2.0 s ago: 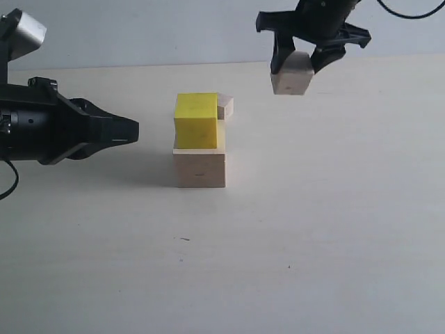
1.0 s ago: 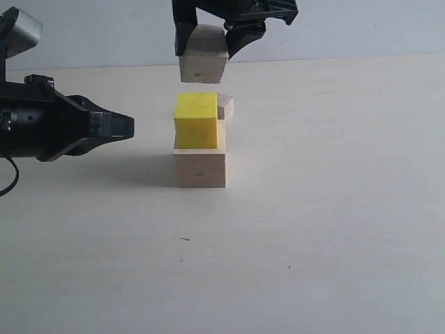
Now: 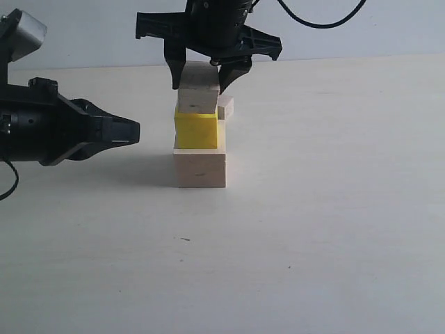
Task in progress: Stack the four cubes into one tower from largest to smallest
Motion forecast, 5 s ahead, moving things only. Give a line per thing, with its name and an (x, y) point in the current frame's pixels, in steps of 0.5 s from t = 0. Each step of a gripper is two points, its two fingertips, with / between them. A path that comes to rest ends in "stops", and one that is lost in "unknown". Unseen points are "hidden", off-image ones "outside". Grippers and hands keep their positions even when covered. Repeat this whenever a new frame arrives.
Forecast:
medium wooden cube: (199, 87) (200, 87) (200, 90) (193, 84) (193, 76) (195, 75) (201, 83) (203, 87) stops
robot's right gripper: (174, 86)/(216, 92) (176, 86)/(217, 91) (175, 91)/(216, 96) (177, 60)/(217, 65) (171, 82)/(210, 87) (171, 64)/(211, 70) (179, 76)/(220, 80) (180, 84)/(220, 89) stops

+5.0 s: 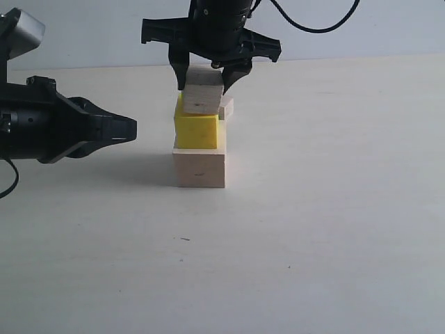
robot's right gripper: (180, 87)/(219, 92) (179, 87)/(219, 91) (176, 87)/(216, 92) (175, 86)/(222, 91) (166, 88)/(217, 96) (162, 89)/(214, 97) (162, 89)/(214, 97) (164, 81)/(216, 89) (184, 18)/(209, 19) outside (373, 5)/(373, 5)

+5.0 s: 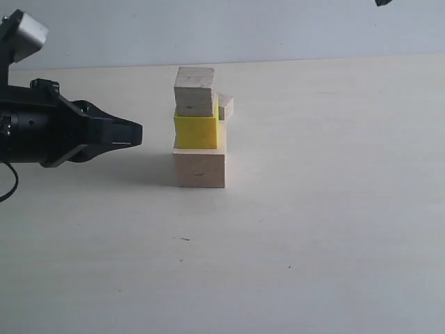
small wooden cube: (222, 106) (222, 106) (222, 106) (222, 106) (222, 106) (222, 106) (222, 106) (229, 111) (265, 19) (261, 0) (236, 29)
robot's left gripper: (141, 135)/(142, 135) (145, 139)/(146, 139) (145, 139)/(146, 139) (148, 141)/(148, 142) (150, 144)/(150, 144) (149, 142)/(149, 142) (149, 142)/(149, 142) (149, 142)/(149, 142) (149, 142)/(149, 142) (149, 143)/(150, 143) (152, 146)/(152, 146)
robot's right gripper: (373, 5)/(373, 5) (283, 53)/(283, 53) (243, 51)/(251, 48) (230, 67)/(244, 53) (221, 81)/(235, 65) (209, 95)/(222, 79) (212, 107)/(225, 90) (223, 115)/(230, 103) (258, 23)/(267, 13) outside (234, 34)/(235, 14)

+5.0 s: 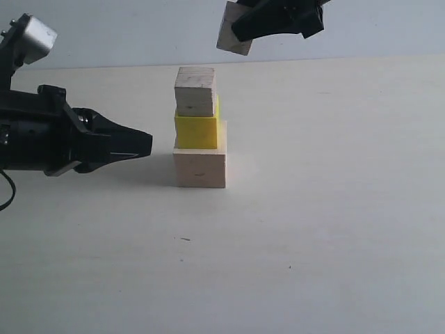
small wooden cube: (236, 29) (199, 40) (195, 22) (192, 54) (194, 54) (192, 57) (192, 58) (193, 59) (194, 60) stops
robot's left gripper: (152, 146)/(152, 146) (153, 146)/(153, 146) (145, 129)/(145, 129) (143, 127)/(143, 127) stops
robot's right gripper: (234, 34)/(235, 14) (195, 50)/(199, 26) (191, 28)/(196, 6) (189, 63)/(191, 40) (189, 62)/(192, 40) (188, 67)/(191, 45) (188, 67)/(192, 45) (190, 69)/(193, 47) (189, 68)/(193, 47) (189, 70)/(193, 44) (187, 53)/(193, 25)

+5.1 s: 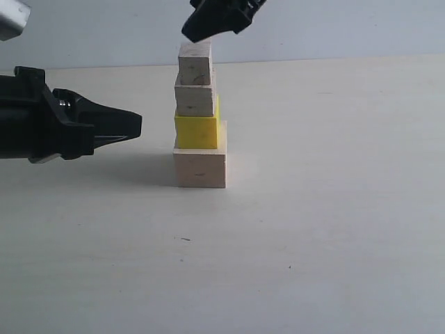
robot's left gripper: (142, 125)/(142, 125) (124, 108)/(124, 108) (111, 145)/(112, 145) (113, 148)/(114, 148) (114, 148)/(114, 148) (114, 148)/(114, 148) (116, 149)/(116, 149) (116, 150)/(116, 150) (116, 150)/(117, 150) (109, 144)/(109, 144) (107, 142)/(107, 142)
robot's right gripper: (187, 35)/(195, 7) outside (279, 93)/(279, 93) (273, 109)/(273, 109) (254, 125)/(254, 125) (234, 129)/(235, 129) (229, 134)/(229, 134) (226, 131)/(226, 131) (233, 139)/(233, 139) (242, 137)/(242, 137) (246, 142)/(246, 142)

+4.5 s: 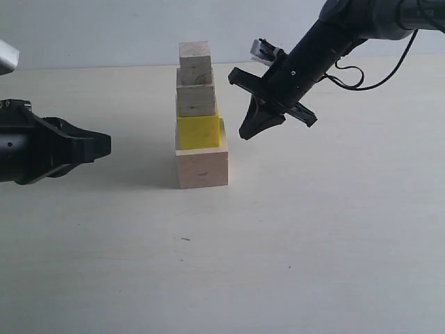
robot's right gripper: (242, 137)/(242, 137) (246, 142)/(246, 142) (240, 155)/(241, 155) (236, 151)/(236, 151) (228, 157)/(228, 157) (226, 148)/(226, 148) (224, 147)/(225, 147) (228, 147)/(228, 147) (228, 149)/(228, 149) (225, 149)/(226, 149) (224, 149)/(224, 149)

